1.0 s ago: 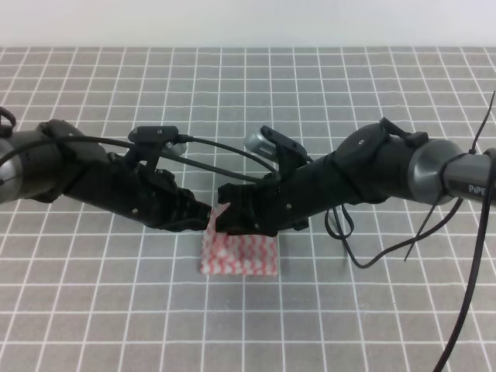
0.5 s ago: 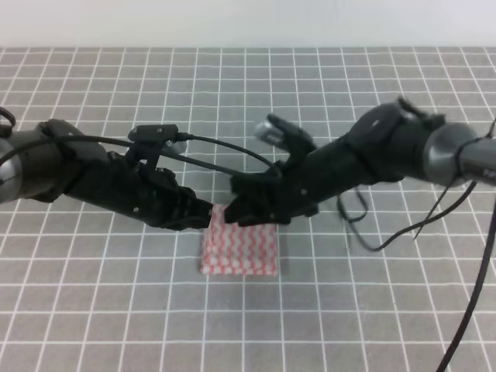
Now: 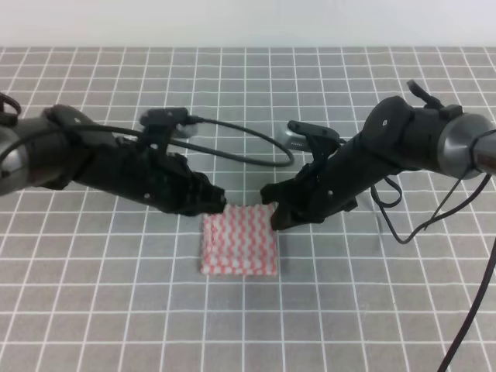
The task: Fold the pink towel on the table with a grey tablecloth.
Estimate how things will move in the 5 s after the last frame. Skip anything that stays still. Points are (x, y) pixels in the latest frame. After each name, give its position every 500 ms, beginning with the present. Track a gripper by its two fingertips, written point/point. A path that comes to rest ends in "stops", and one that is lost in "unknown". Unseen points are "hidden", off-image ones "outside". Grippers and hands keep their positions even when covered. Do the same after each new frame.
left gripper: (223, 208)/(224, 192) (219, 261)/(225, 240) (216, 252)/(223, 231) (215, 236)/(222, 218) (212, 226)/(220, 211) (215, 240)/(221, 221) (215, 249)/(222, 228) (202, 196)/(207, 179) outside outside outside
right gripper: (273, 225)/(262, 195) (274, 214)/(263, 185) (273, 213)/(262, 184) (267, 214)/(258, 185) (260, 198)/(253, 167) (246, 255)/(233, 224) (255, 267)/(239, 235) (265, 235)/(250, 210) outside outside outside

